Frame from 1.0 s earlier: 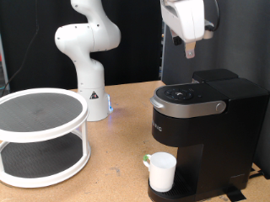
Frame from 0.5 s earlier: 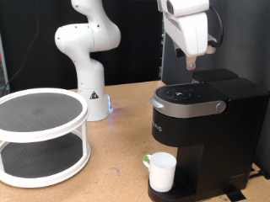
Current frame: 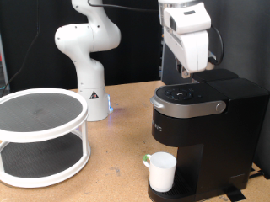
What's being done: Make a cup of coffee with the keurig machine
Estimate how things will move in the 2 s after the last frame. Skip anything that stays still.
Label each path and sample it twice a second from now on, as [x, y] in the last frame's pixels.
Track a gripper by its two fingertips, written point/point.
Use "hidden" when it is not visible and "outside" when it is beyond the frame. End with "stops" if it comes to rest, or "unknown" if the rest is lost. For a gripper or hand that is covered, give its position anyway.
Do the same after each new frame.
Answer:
white robot gripper: [185, 77]/[181, 72] [182, 87]/[181, 85] [180, 92]/[179, 90] [178, 95]/[177, 94] [175, 97]/[174, 95]

